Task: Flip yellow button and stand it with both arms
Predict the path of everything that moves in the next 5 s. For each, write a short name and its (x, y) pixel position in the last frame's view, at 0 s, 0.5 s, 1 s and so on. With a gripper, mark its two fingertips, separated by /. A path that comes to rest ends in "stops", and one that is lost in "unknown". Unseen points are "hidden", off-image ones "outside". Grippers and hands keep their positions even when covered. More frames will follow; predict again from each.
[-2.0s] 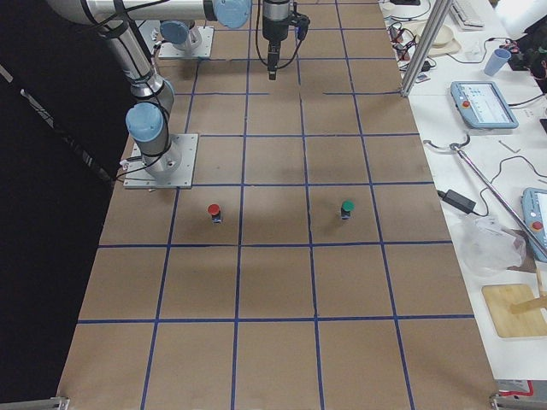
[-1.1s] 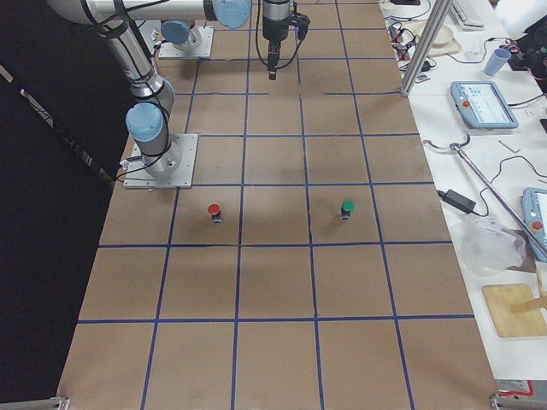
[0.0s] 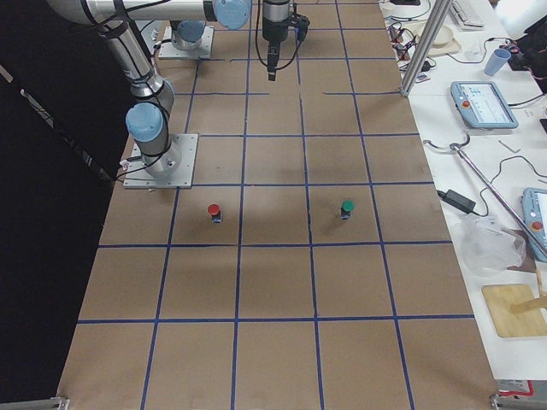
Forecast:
robot's left gripper: outside outside/(277, 8) (280, 9)/(273, 15) (279, 11)/(271, 17) (278, 11)/(272, 17) (278, 11)/(272, 17) (278, 12)/(273, 17) (277, 11)/(274, 14) (275, 8)/(272, 11) (272, 16)/(269, 17) (277, 25)/(276, 22)
robot's right gripper: (275, 65)/(272, 80) (275, 65)/(272, 80) (275, 65)/(272, 80) (274, 66)/(272, 81) (274, 65)/(271, 80) (275, 65)/(272, 80) (276, 64)/(273, 79) (276, 64)/(273, 79) (276, 59)/(272, 75) (279, 44)/(268, 62) (277, 35)/(257, 48)

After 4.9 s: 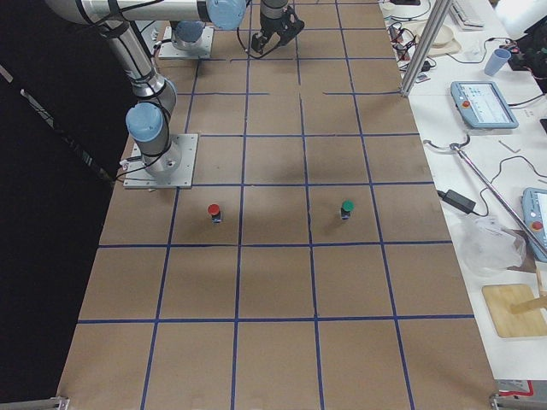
yellow push button: hidden hidden hidden (268, 16) (269, 12) (269, 9) (269, 7) (269, 5) stops
robot's left gripper: (276, 24)/(275, 21) (275, 26)/(275, 20) (270, 23)/(270, 15) (270, 19)/(270, 10) (271, 14)/(271, 4) (271, 7)/outside stops
robot's right gripper: (278, 35)/(259, 50) (277, 26)/(254, 37) (282, 16)/(257, 23) (282, 25)/(257, 28) (280, 25)/(255, 25) (279, 19)/(254, 20) (279, 13)/(254, 13) (282, 9)/(256, 8) (279, 8)/(254, 7) (278, 7)/(254, 6) (273, 6)/(261, 5)

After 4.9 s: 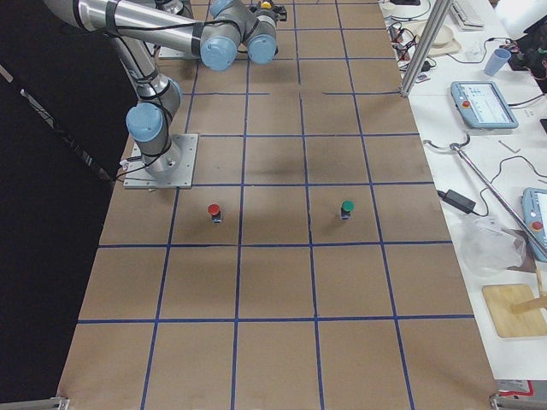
yellow push button: (266, 3) hidden hidden hidden hidden hidden (260, 104) (268, 124) (277, 148) (286, 175) (293, 197)
robot's left gripper: (271, 7)/outside (271, 7)/outside (271, 10)/outside (282, 12)/outside (289, 13)/(295, 8) outside/(292, 1) outside outside outside stops
robot's right gripper: (273, 6)/(261, 5) (274, 5)/(262, 4) (274, 6)/(263, 5) (272, 24)/(261, 26) (270, 49)/(260, 55) (262, 77)/(257, 86) (260, 95)/(262, 104) (268, 114)/(274, 122) (274, 149)/(283, 155) (284, 183)/(295, 187) (289, 195)/(300, 198)

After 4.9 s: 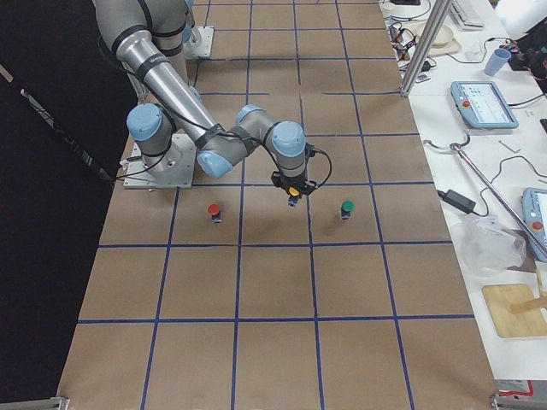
yellow push button: (293, 196) (293, 201) (293, 206) stops
robot's right gripper: (289, 193)/(300, 197) (288, 203)/(299, 206) (288, 205)/(299, 207) (287, 206)/(299, 209) (284, 204)/(304, 209) (283, 190)/(303, 199) (275, 153)/(289, 174) (267, 101)/(266, 122) (265, 67)/(260, 86) (269, 58)/(263, 76) (263, 57)/(258, 74)

